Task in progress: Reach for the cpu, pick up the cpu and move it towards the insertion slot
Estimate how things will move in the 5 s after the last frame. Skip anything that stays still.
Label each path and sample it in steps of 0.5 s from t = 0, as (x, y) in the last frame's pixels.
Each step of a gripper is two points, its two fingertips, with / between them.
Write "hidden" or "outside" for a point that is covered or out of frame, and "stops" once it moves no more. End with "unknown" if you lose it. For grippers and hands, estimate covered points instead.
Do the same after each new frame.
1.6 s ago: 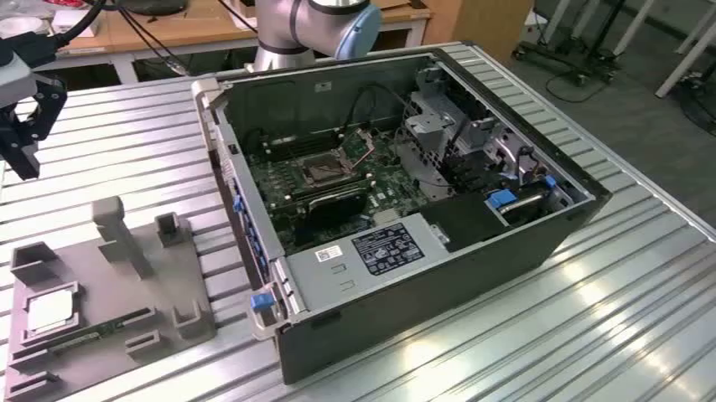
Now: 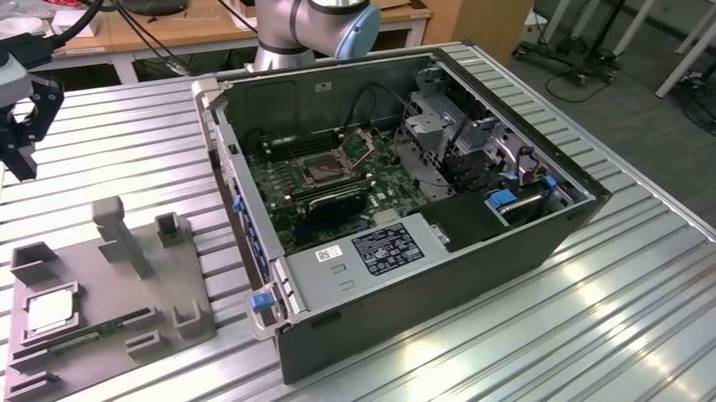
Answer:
gripper: (33, 173)/(32, 173) (26, 175)/(26, 175) (19, 178)/(19, 178) (13, 180)/(12, 180) (11, 180)/(10, 181) (15, 180)/(5, 182) (15, 182)/outside (4, 189)/outside outside outside outside

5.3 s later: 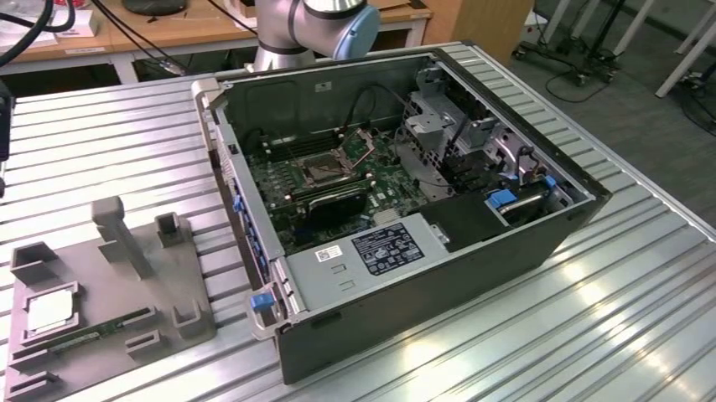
gripper: (3, 191)/outside (6, 192)/outside (9, 199)/outside (14, 206)/outside (20, 209)/outside stops

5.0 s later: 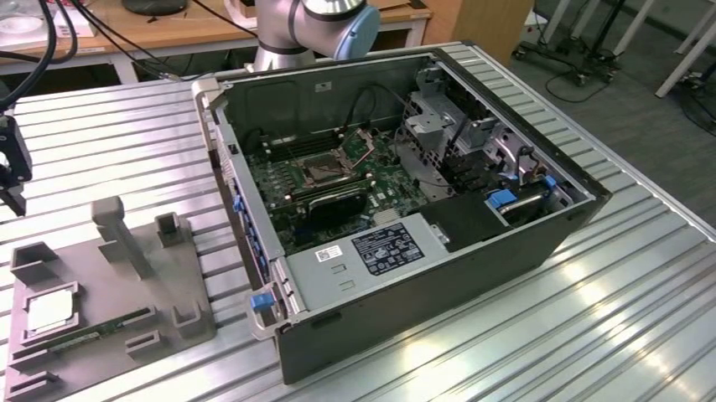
gripper: (23, 209)/outside (26, 213)/outside (30, 221)/outside (32, 229)/outside (35, 238)/outside (38, 245)/outside (42, 250)/outside (47, 256)/outside (50, 261)/outside stops

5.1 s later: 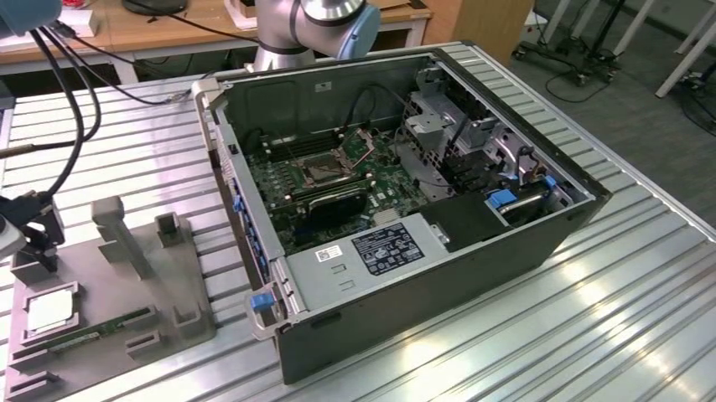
gripper: (54, 265)/outside (56, 267)/outside (59, 272)/outside (63, 278)/(3, 298) (66, 283)/(7, 303) (70, 287)/(12, 307) (73, 290)/(16, 310) (76, 294)/(20, 313) (78, 296)/(22, 315) stops

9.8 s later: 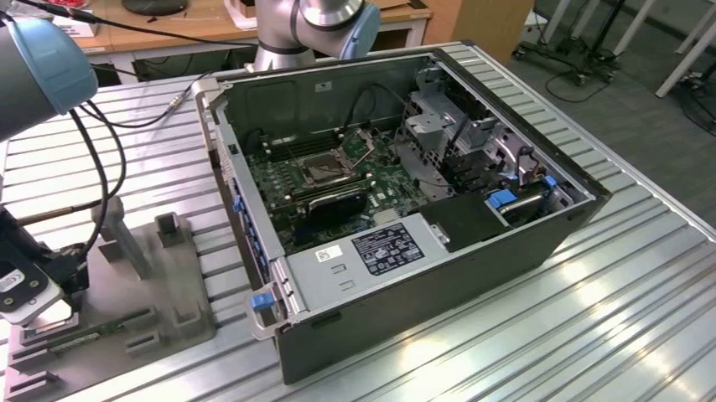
silver square CPU: (50, 309) (48, 307) (47, 306) (45, 304) (44, 303) (42, 301) (41, 300) (39, 298) (38, 298) (37, 297) (33, 294)
gripper: (78, 304)/(35, 318) (76, 302)/(34, 316) (75, 301)/(32, 315) (73, 299)/(29, 313) (71, 297)/(27, 311) stops

